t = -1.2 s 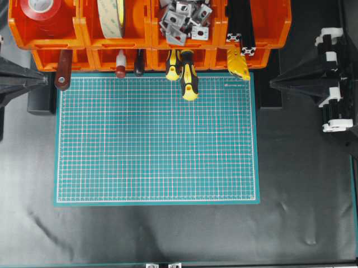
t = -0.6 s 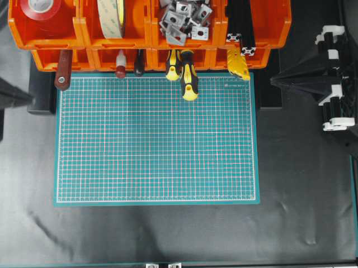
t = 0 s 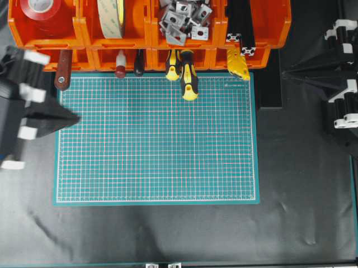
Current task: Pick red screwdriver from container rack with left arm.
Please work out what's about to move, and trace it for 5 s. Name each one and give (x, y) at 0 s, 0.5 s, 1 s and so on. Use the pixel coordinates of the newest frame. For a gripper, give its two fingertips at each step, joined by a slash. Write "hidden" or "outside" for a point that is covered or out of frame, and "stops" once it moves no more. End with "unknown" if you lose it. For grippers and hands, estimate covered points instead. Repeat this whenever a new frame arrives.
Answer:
red and white screwdriver: (121, 45) (121, 45) (121, 45) (121, 45) (121, 45) (121, 45) (121, 45) (122, 51) (116, 76) (110, 115) (119, 159)
robot's left gripper: (81, 114)/(80, 118) (105, 104)/(105, 108) (111, 104)/(111, 107) (122, 103)/(122, 106) (123, 80)/(125, 103) (124, 61)/(124, 98) (126, 55)/(126, 91) (121, 70)/(121, 84) (123, 91)/(124, 106) (82, 162)/(83, 176) (101, 193)/(98, 202)
robot's right gripper: (289, 77)/(288, 71) (289, 77)/(288, 71) (289, 82)/(288, 76) (295, 83)/(294, 77) (296, 85)/(296, 79) (297, 85)/(296, 79) (297, 86)/(296, 80) (304, 83)/(303, 77) (305, 83)/(304, 77) (315, 78)/(314, 72) (326, 73)/(325, 67)

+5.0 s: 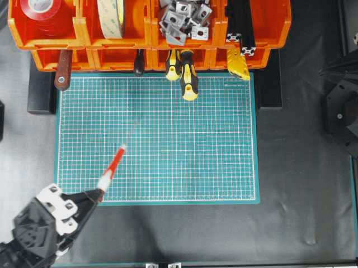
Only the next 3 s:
red and white screwdriver: (117, 159) (157, 147) (166, 131) (169, 130) (166, 130) (149, 113) (147, 107)
robot's left gripper: (100, 193)/(97, 202) (140, 169)/(134, 178) (154, 149)/(148, 159) (158, 148)/(152, 158) (167, 143)/(150, 172) (159, 140)/(146, 171) (121, 125)/(117, 171)

